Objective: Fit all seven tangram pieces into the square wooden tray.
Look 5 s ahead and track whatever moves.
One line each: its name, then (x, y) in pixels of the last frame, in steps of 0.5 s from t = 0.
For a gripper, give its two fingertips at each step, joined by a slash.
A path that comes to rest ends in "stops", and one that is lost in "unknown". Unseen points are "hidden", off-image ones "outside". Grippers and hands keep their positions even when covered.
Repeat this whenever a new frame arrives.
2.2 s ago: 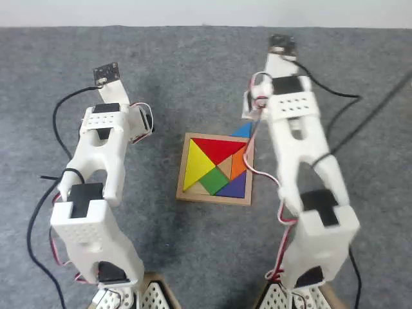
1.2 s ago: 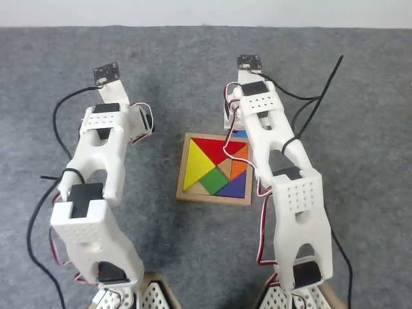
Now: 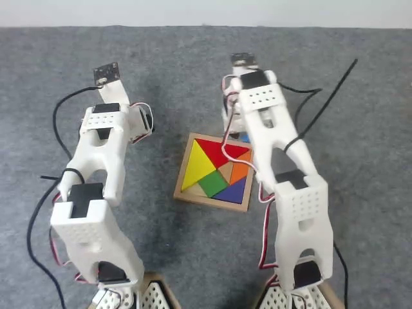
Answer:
right gripper: (236, 137)/(256, 133) (239, 133)/(258, 134) (240, 132)/(259, 136) (242, 132)/(260, 138) (243, 132)/(261, 138) (252, 129)/(270, 135) (249, 133)/(266, 137) (243, 138)/(259, 141) (245, 131)/(261, 135) (241, 131)/(257, 135) (238, 134)/(253, 137)

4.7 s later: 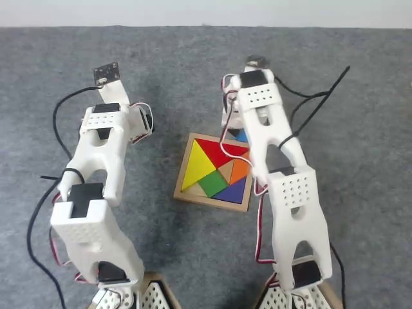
small blue triangle: (247, 135) (247, 136) (242, 136) (237, 135) stops
right gripper: (236, 135)/(252, 138) (239, 133)/(253, 137) (233, 132)/(249, 135) (227, 130)/(244, 133) (228, 126)/(244, 128) (228, 125)/(244, 126) (229, 127)/(244, 128) (230, 130)/(244, 129) (230, 131)/(244, 129) (230, 133)/(243, 129) (226, 138)/(238, 132)

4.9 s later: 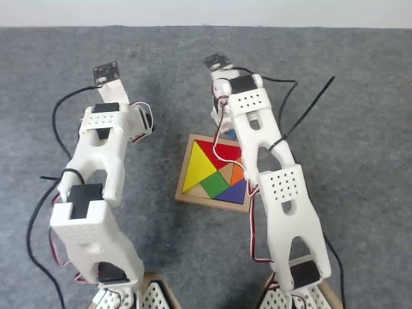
small blue triangle: (236, 134) hidden hidden hidden hidden (197, 191) stops
left gripper: (131, 134)/(153, 128) (131, 134)/(153, 128) (131, 134)/(153, 128) (131, 134)/(153, 128) (131, 133)/(153, 128) (131, 133)/(154, 127) (145, 129)/(168, 127) (175, 135)/(198, 139) (187, 151)/(209, 158) (175, 145)/(188, 148) (169, 138)/(173, 137)
right gripper: (229, 135)/(241, 129) (212, 149)/(223, 141) (201, 188)/(208, 178) (199, 193)/(204, 182) (200, 183)/(207, 171) (202, 173)/(211, 161) (232, 166)/(243, 156) (268, 179)/(276, 175) (282, 185)/(287, 184) (286, 182)/(291, 181) (286, 182)/(291, 181)

